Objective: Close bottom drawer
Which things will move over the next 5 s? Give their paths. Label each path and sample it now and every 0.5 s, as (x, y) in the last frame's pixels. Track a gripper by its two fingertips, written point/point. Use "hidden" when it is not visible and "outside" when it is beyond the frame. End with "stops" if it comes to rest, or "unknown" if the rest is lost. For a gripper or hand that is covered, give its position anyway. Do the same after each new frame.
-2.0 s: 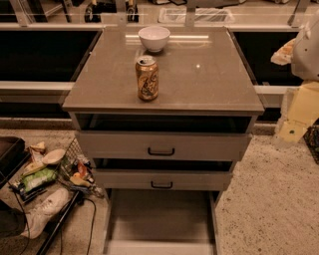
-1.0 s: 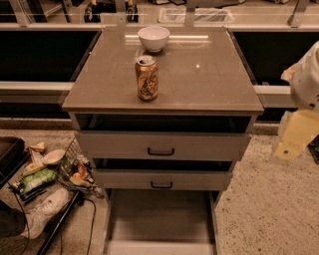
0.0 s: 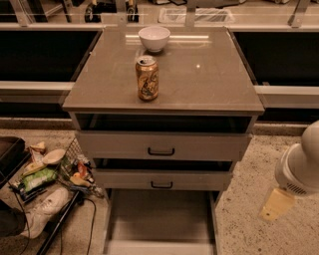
robot gripper with yellow fingers: (261, 213)/(266, 222) (254, 223)/(259, 230) (254, 225)/(259, 232) (250, 239)/(255, 245) outside outside outside outside outside outside outside

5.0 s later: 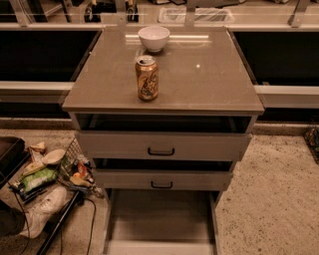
grey drawer with black handle: (161, 228) (161, 228) (161, 228) (161, 222) (161, 217) (161, 213) (161, 213) (161, 211) (161, 208) (162, 204) (162, 200)
robot gripper with yellow fingers: outside outside outside outside outside (181, 250)/(182, 253) (178, 250)/(179, 253) (175, 242)/(176, 249) (175, 237)/(176, 245) (175, 231)/(177, 239) (175, 222)/(177, 229)

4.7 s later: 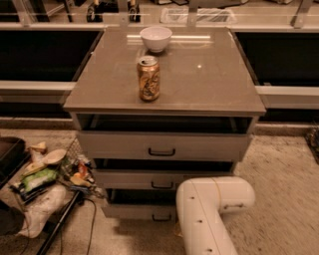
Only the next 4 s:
robot gripper with yellow fingers: (174, 227)/(176, 234) (176, 220)/(177, 227) (176, 216)/(178, 223) (176, 215)/(177, 222) (177, 223)/(179, 230) (195, 233)/(196, 240) outside outside outside

